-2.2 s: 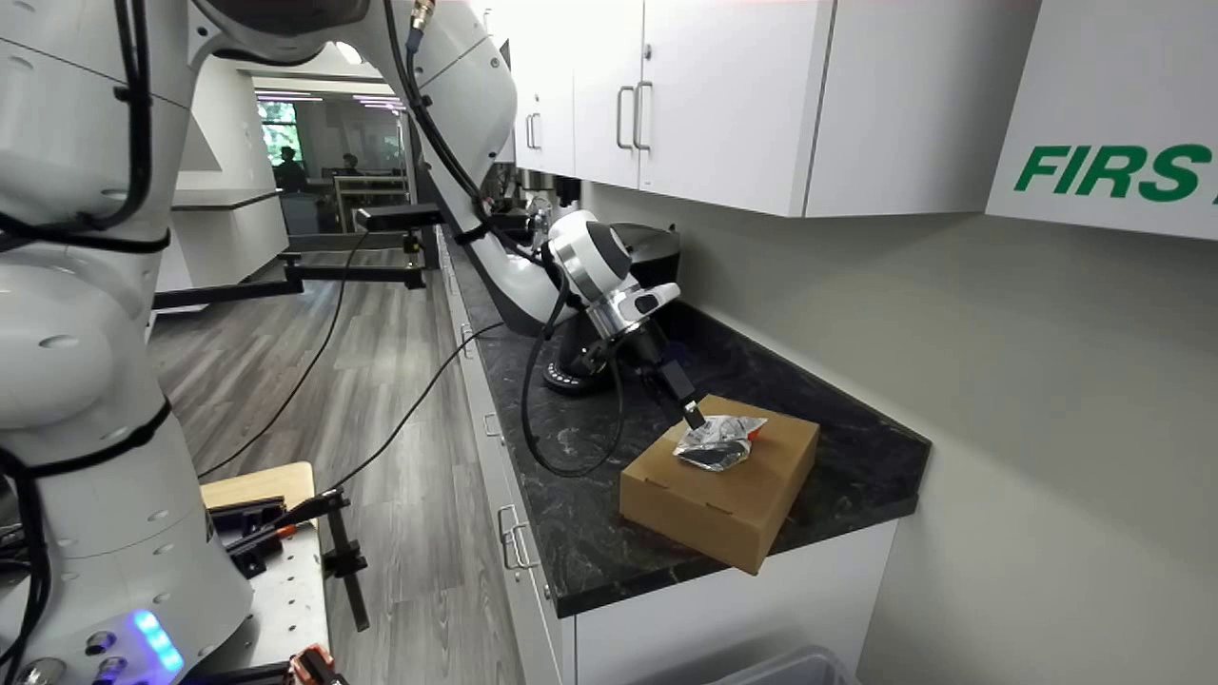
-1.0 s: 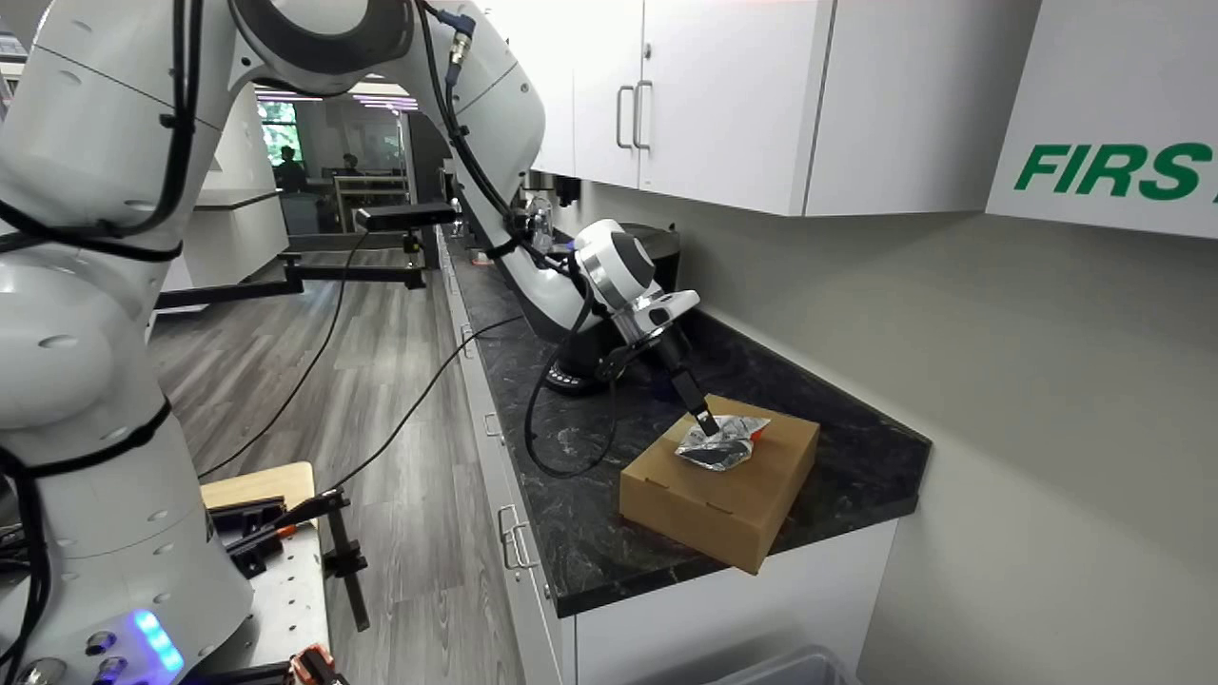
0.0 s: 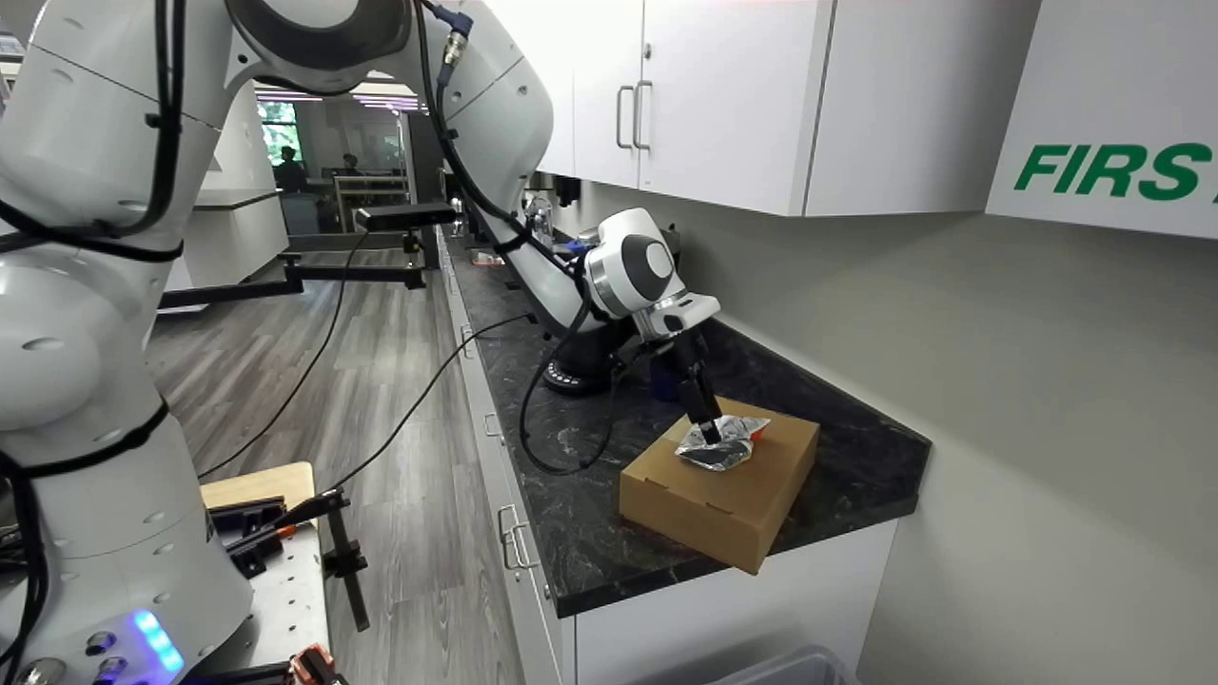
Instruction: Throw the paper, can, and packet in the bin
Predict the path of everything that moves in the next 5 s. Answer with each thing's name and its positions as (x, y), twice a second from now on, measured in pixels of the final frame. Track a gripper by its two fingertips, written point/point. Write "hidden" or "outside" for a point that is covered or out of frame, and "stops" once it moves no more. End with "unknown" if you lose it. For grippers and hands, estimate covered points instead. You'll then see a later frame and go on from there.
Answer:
yellow and silver foil snack packet: (719, 441) (719, 441) (719, 441) (719, 441) (723, 438) (725, 432) (725, 432) (711, 429) (700, 420) (702, 405) (718, 400)
gripper: (716, 440)/(716, 417) (724, 439)/(719, 414) (721, 456)/(715, 427) (711, 454)/(700, 426) (713, 445)/(704, 426) (717, 440)/(715, 435) (717, 437)/(717, 436) (707, 437)/(706, 437) (692, 423)/(692, 423) (696, 404)/(696, 404) (707, 393)/(706, 393)

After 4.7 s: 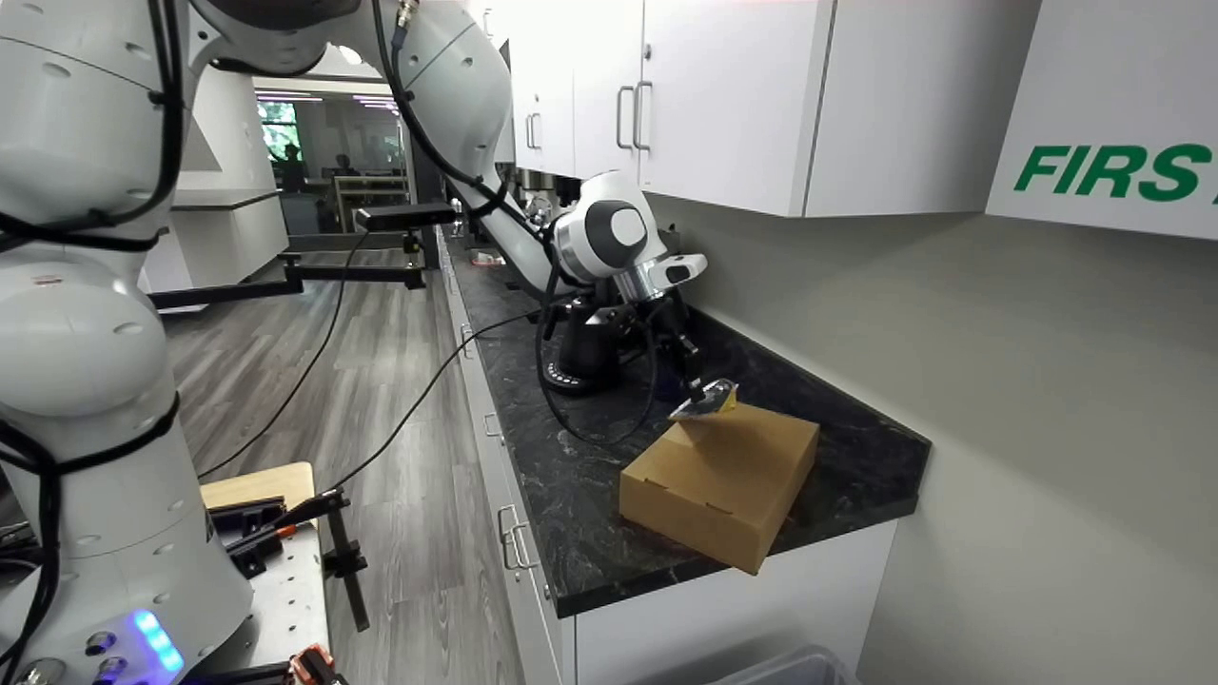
yellow and silver foil snack packet: (706, 401) (724, 400) (728, 370) (718, 361) (720, 371) (737, 370) (748, 373) (750, 385) (771, 409) (808, 442) (841, 503)
gripper: (699, 399)/(699, 398) (715, 392)/(715, 392) (723, 359)/(723, 359) (699, 352)/(699, 352) (703, 361)/(703, 362) (728, 353)/(728, 353) (740, 354)/(740, 354) (727, 370)/(727, 370) (739, 387)/(739, 387) (772, 413)/(772, 413) (792, 473)/(793, 472)

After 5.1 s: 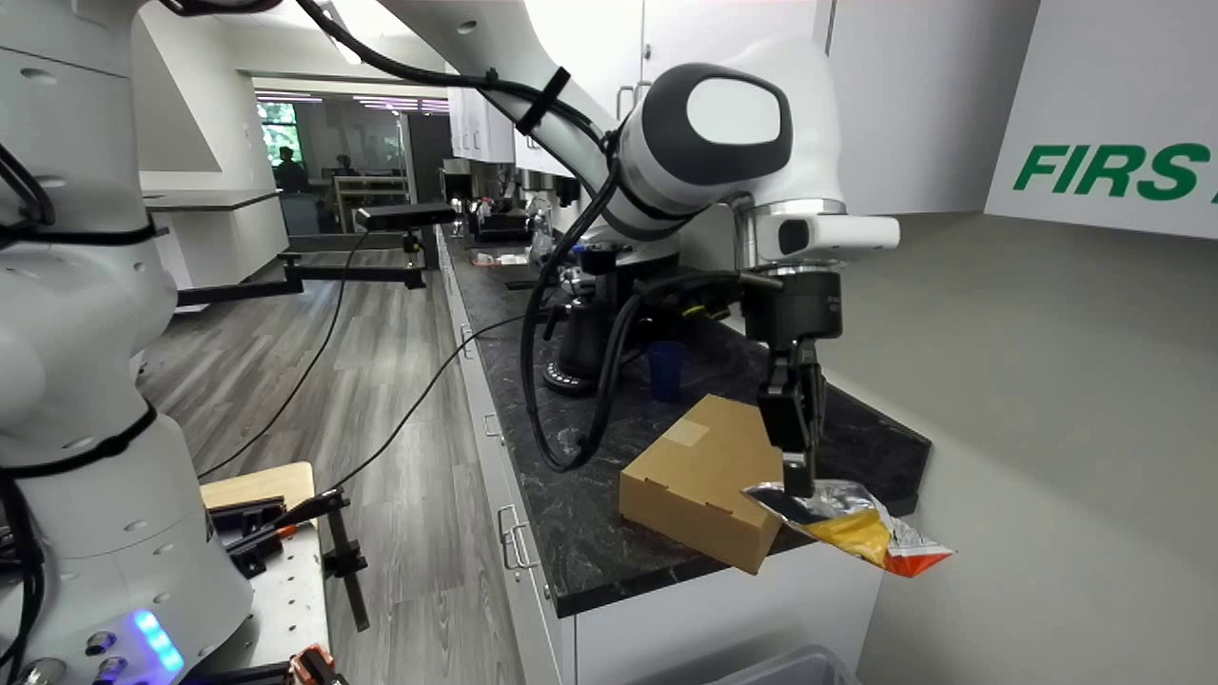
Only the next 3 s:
yellow and silver foil snack packet: (849, 523) (900, 636) (921, 679) (926, 683) hidden hidden hidden
gripper: (803, 495)/(804, 495) (848, 595)/(848, 594) (889, 661)/(889, 660) (894, 662)/(893, 662) (908, 683)/(896, 658) outside/(895, 639) outside/(893, 633)

